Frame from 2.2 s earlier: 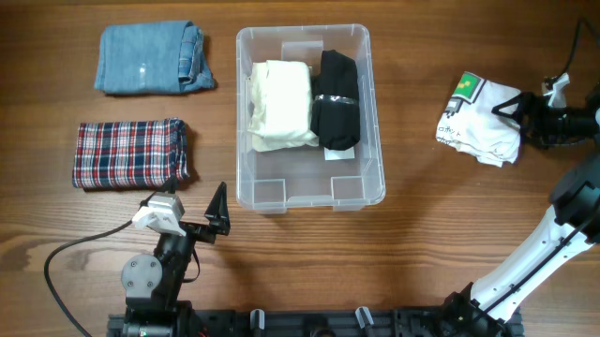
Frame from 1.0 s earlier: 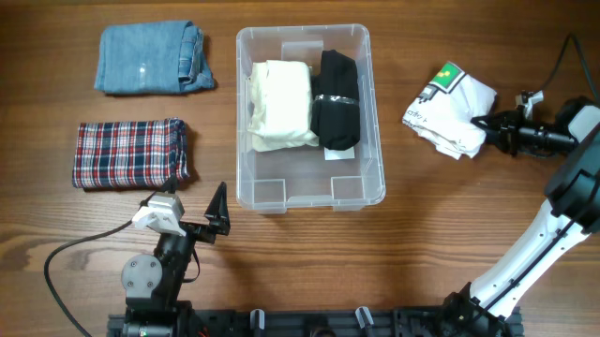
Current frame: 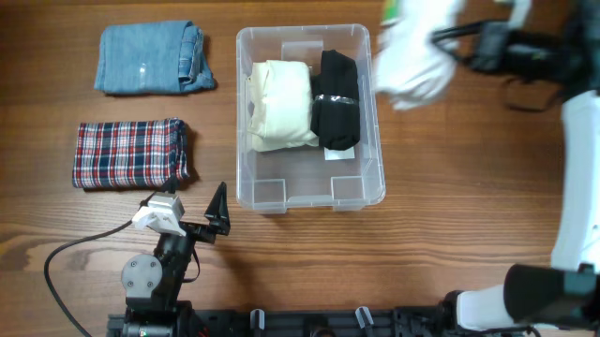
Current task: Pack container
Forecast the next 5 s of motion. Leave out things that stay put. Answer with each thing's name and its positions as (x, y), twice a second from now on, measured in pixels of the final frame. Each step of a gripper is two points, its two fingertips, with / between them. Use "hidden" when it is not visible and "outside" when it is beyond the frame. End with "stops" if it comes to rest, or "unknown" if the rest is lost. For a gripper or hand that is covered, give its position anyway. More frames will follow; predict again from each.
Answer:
white folded garment with green label: (416, 45) (323, 101) (314, 135) (322, 157) (322, 164) (320, 165) (320, 164) (315, 157) (307, 145) (304, 139) (313, 129)
clear plastic bin: (309, 117) (309, 117) (309, 117) (309, 117) (309, 117) (309, 117) (309, 117) (306, 110) (299, 99) (295, 95) (296, 88)
cream folded garment: (281, 105) (281, 105) (281, 105) (281, 105) (281, 105) (281, 105) (281, 105) (278, 99) (272, 89) (269, 84) (268, 79)
black rolled garment with tape: (336, 100) (336, 100) (336, 100) (336, 100) (336, 100) (336, 100) (336, 100) (333, 94) (327, 83) (324, 78) (324, 68)
robot's right gripper: (415, 48)/(416, 48) (312, 109)/(314, 109) (321, 139)/(322, 137) (329, 153)/(330, 152) (325, 151)/(332, 130) (329, 145)/(334, 141) (323, 171)/(326, 170) (325, 167)/(327, 166) (304, 147)/(308, 145) (297, 139)/(300, 137) (318, 121)/(322, 120)

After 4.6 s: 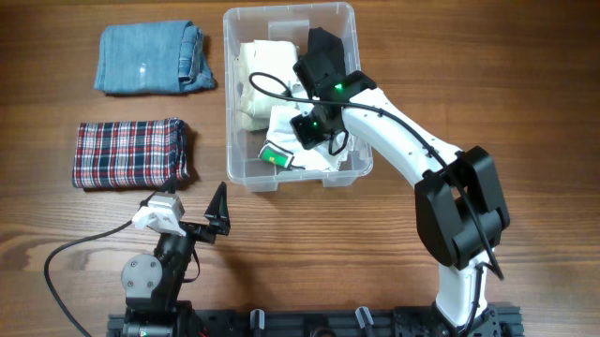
white folded garment with green label: (304, 139) (315, 126) (316, 129) (317, 131) (317, 139) (319, 146) stops
black rolled garment with tape: (324, 78) (323, 66) (325, 67) (326, 69) (327, 75) (328, 81) stops
robot's right gripper: (305, 139)/(309, 137) (318, 116)/(321, 115) (324, 124)/(325, 124) (325, 151)/(325, 151) (310, 166)/(311, 166) (285, 171)/(285, 171) (293, 128)/(323, 128) (369, 97)/(407, 88) (357, 116)/(389, 106) (364, 112)/(375, 109) (356, 114)/(366, 111)

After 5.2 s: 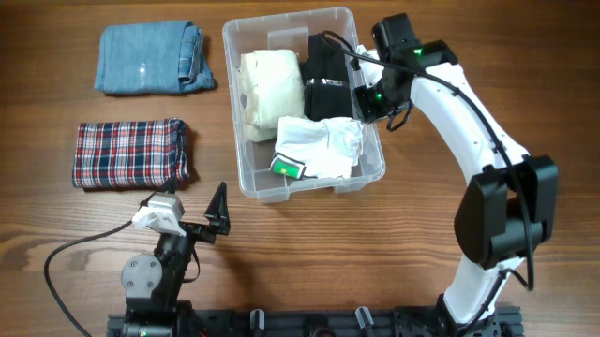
cream folded garment: (273, 94) (273, 95) (274, 84) (282, 78) (287, 85) stops
black rolled garment with tape: (327, 82) (327, 83) (329, 79) (337, 78) (341, 83) stops
robot's right gripper: (357, 116)/(364, 114) (362, 115)/(364, 115) (358, 116)/(360, 116) (362, 121)/(364, 121) (372, 126)/(373, 126) (371, 128)/(377, 128) (375, 112)/(396, 112) (362, 106)/(362, 106) (342, 129)/(342, 129) (341, 135)/(341, 135) (338, 122)/(339, 122)

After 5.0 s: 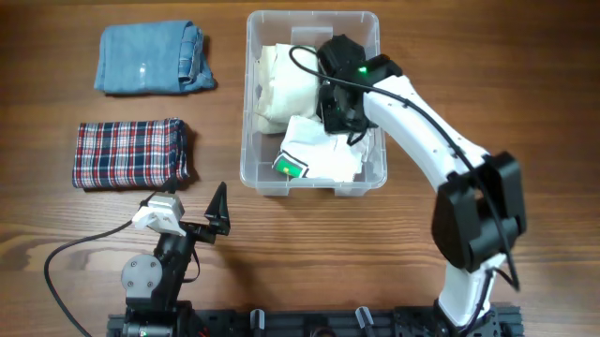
robot's right gripper: (339, 126)/(340, 126) (334, 111)/(334, 111) (327, 128)/(327, 128) (325, 132)/(325, 132) (326, 136)/(326, 136) (322, 84)/(360, 82) (459, 63)/(510, 83) (535, 78)/(576, 116) stops

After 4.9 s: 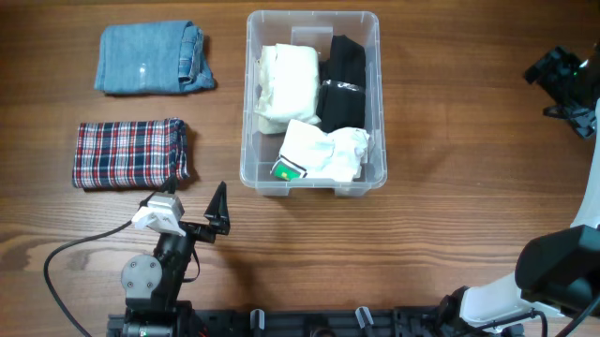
robot's left gripper: (177, 176)/(223, 182) (186, 168)/(232, 185) (163, 149)/(216, 155) (156, 158)/(194, 134) (132, 184)/(154, 146) (120, 200)/(136, 160) (124, 202)/(137, 165) (131, 207)/(145, 171) (126, 201)/(140, 166) (126, 200)/(141, 167) (128, 189)/(140, 157)

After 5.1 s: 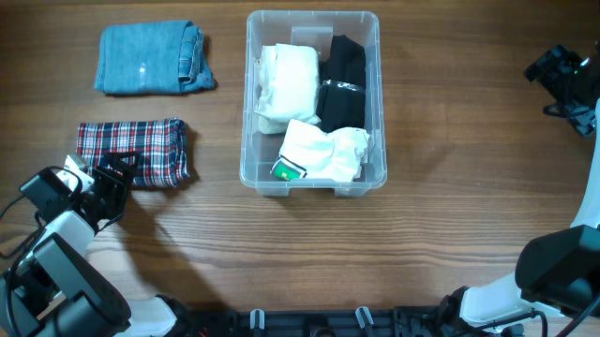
plaid folded cloth: (131, 154) (131, 154) (131, 147) (131, 139) (145, 113) (166, 79) (171, 49) (155, 18) (163, 13) (215, 39) (266, 66)
robot's left gripper: (129, 188)/(141, 157) (134, 186)/(141, 165) (139, 175)/(139, 174) (144, 166)/(144, 164) (128, 132)/(129, 131) (186, 118)/(187, 118) (162, 76)/(163, 76) (150, 32)/(151, 32) (139, 17)/(140, 16) (114, 39)/(116, 38) (229, 62)/(231, 62)

